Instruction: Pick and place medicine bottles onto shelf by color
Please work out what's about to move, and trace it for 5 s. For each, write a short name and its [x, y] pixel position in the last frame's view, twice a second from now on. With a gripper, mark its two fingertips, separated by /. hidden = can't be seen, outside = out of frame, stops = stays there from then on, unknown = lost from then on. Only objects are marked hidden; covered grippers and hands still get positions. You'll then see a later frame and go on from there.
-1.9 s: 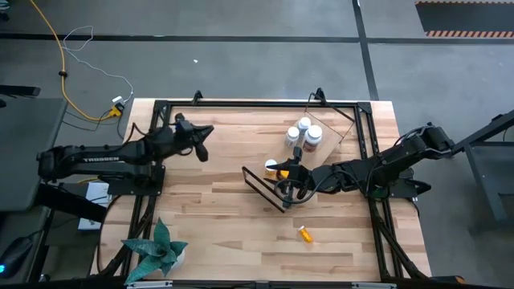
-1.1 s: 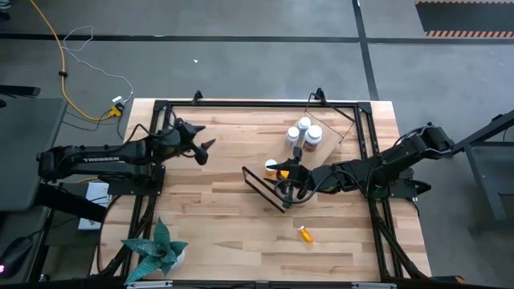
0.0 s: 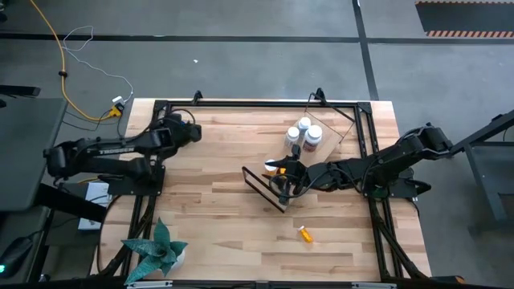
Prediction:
blue-capped bottle: hidden hidden hidden hidden [215, 128] [237, 126] [271, 134] [288, 145] [290, 152] [289, 156] [290, 161]
yellow-capped brown bottle: [283, 175] [283, 175] [283, 175] [283, 175] [283, 175] [285, 176] [285, 176] [287, 176] [288, 177] [288, 177] [290, 183]
robot's left gripper: [173, 119]/[189, 121] [174, 123]/[190, 125] [178, 124]/[193, 126] [183, 123]/[192, 124] [203, 122]/[211, 125] [235, 109]/[242, 116] [277, 127]/[280, 136] [295, 137]/[296, 148] [295, 147]/[294, 157] [295, 151]/[293, 162] [296, 158]/[294, 169]
robot's right gripper: [262, 174]/[265, 164] [262, 174]/[265, 164] [262, 174]/[265, 164] [262, 174]/[265, 164] [262, 174]/[265, 164] [264, 174]/[267, 164] [270, 188]/[272, 177] stops

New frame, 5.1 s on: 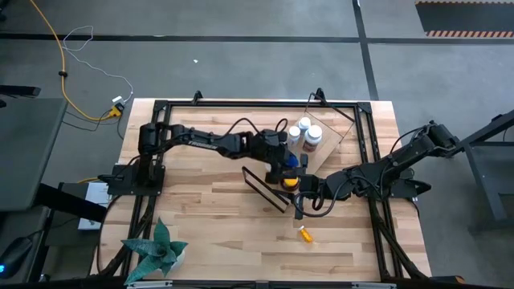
yellow-capped brown bottle: [290, 184] [290, 184] [290, 184] [290, 184] [289, 182] [290, 183] [290, 184] [291, 183] [296, 181] [300, 179] [301, 178]
robot's left gripper: [296, 158]/[294, 169] [295, 157]/[293, 169] [294, 144]/[293, 159] [273, 118]/[276, 134] [246, 133]/[248, 148] [226, 139]/[225, 154] [226, 143]/[224, 159] stops
robot's right gripper: [271, 189]/[272, 178] [271, 189]/[272, 178] [271, 189]/[272, 178] [271, 189]/[272, 178] [270, 185]/[272, 174] [279, 162]/[280, 152] [280, 176]/[279, 168] [277, 178]/[277, 178] [285, 181]/[285, 181] [292, 173]/[292, 173] [288, 174]/[288, 174]

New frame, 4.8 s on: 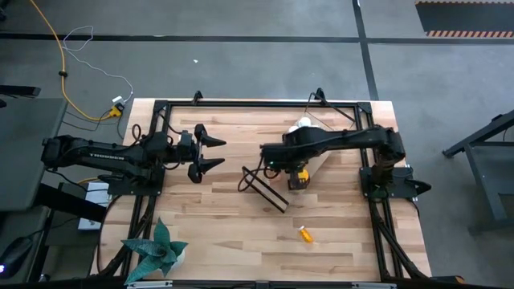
robot's right gripper: [290, 167]/[290, 167] [294, 193]/[294, 193] [295, 194]/[295, 194] [300, 176]/[300, 176] [297, 172]/[297, 172] [279, 167]/[279, 166] [282, 174]/[280, 165] [286, 178]/[282, 169] [285, 180]/[281, 172] [283, 182]/[280, 173] [282, 183]/[279, 174]

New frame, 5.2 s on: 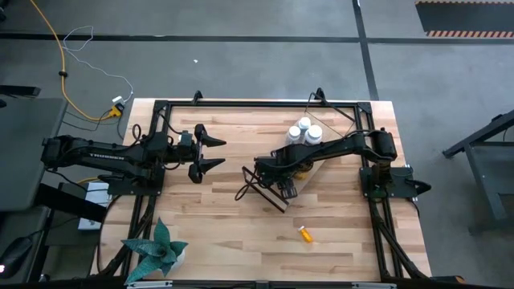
robot's right gripper: [281, 183]/[279, 176] [279, 184]/[278, 178] [279, 184]/[278, 178] [279, 183]/[278, 179] [282, 182]/[281, 178] [282, 182]/[281, 178] [281, 179]/[280, 175] [282, 179]/[281, 175] [280, 176]/[279, 172] [279, 165]/[279, 160] [261, 159]/[261, 155]

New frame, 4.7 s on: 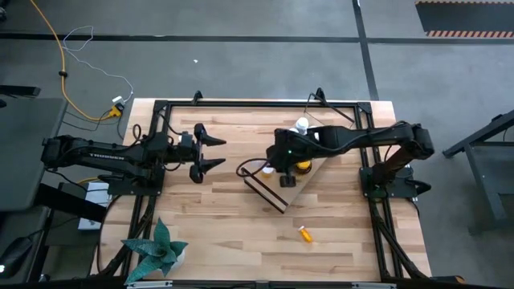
small white-capped vial: hidden [277, 157] [291, 160] [309, 158] [320, 153] [323, 151] [322, 149] [316, 154] [317, 156] stops
robot's right gripper: [269, 165]/[269, 161] [268, 161]/[267, 157] [294, 165]/[294, 160] [315, 164]/[316, 160] [321, 156]/[323, 153] [323, 156]/[326, 153] [321, 155]/[324, 152] [317, 159]/[320, 157] [318, 161]/[320, 159] stops

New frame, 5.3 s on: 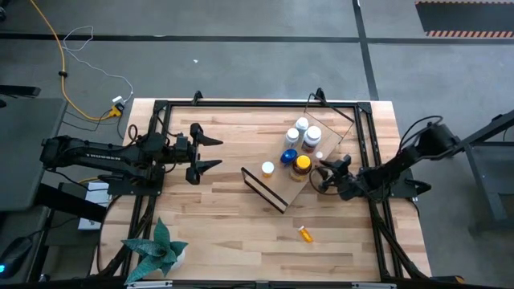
robot's right gripper: [315, 166]/[319, 162] [310, 177]/[314, 171] [314, 189]/[317, 182] [313, 219]/[316, 213] [302, 234]/[306, 227] [300, 233]/[305, 227] [299, 232]/[304, 225] [298, 233]/[306, 222] [297, 231]/[306, 221] stops

